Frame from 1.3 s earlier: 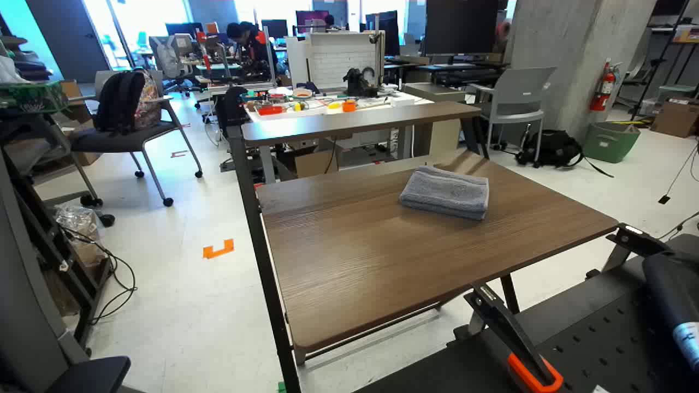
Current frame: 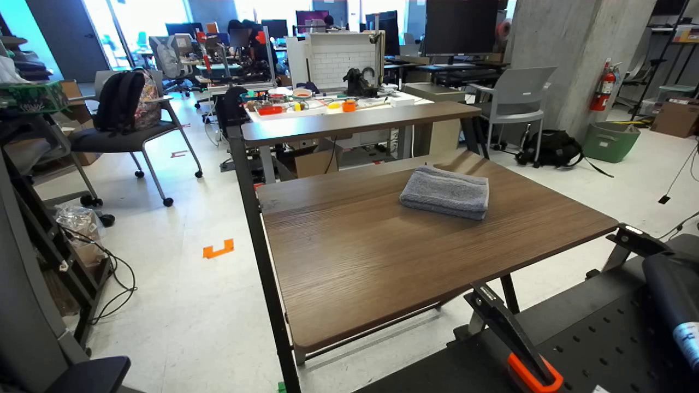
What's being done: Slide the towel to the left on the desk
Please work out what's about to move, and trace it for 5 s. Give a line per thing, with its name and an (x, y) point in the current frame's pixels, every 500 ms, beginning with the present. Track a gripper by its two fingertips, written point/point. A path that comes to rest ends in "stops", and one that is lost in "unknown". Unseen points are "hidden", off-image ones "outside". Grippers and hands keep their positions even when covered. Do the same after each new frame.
gripper: outside outside outside outside outside outside (513, 36)/(457, 40) (488, 68)/(440, 72) (479, 123)/(436, 130) (485, 152)/(444, 160) (480, 162)/(442, 169)

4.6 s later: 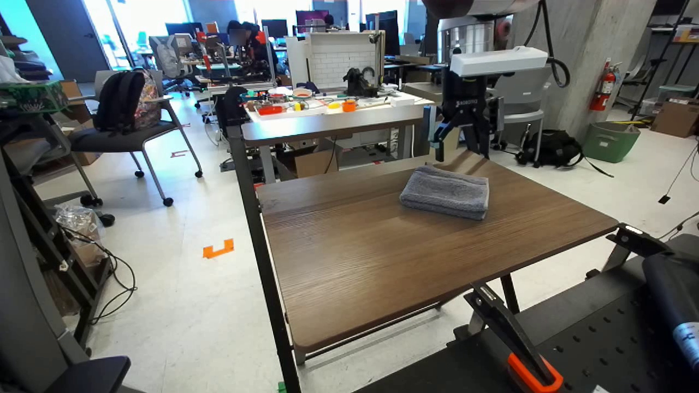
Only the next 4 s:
folded grey towel: (446, 192) (446, 192) (446, 192) (440, 194) (434, 196) (414, 202) (396, 209) (384, 215) (372, 221)
gripper: (483, 153)/(443, 161) (479, 166)/(441, 173) (476, 180)/(439, 189) (470, 186)/(436, 198) (455, 192)/(423, 210) (434, 195)/(404, 217) (416, 199)/(388, 225) (401, 204)/(373, 231) (390, 200)/(361, 229)

